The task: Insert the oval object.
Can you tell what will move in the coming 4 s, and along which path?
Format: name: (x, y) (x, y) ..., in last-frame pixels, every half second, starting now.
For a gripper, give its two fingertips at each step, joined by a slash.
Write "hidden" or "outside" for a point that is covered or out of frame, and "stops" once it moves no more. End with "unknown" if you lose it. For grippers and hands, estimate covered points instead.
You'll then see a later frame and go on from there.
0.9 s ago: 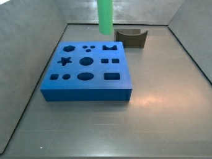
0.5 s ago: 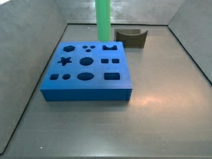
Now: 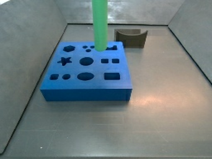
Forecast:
green oval peg: (100, 19) (96, 18) (93, 20) (93, 27) (90, 36) (85, 45) (83, 49) (83, 55) (84, 66)
gripper: outside outside outside (98, 12)/(94, 6) (94, 22)/(94, 15) (84, 37)/(88, 29) (83, 40)/(87, 32) (83, 47)/(87, 38) (83, 60)/(87, 51)

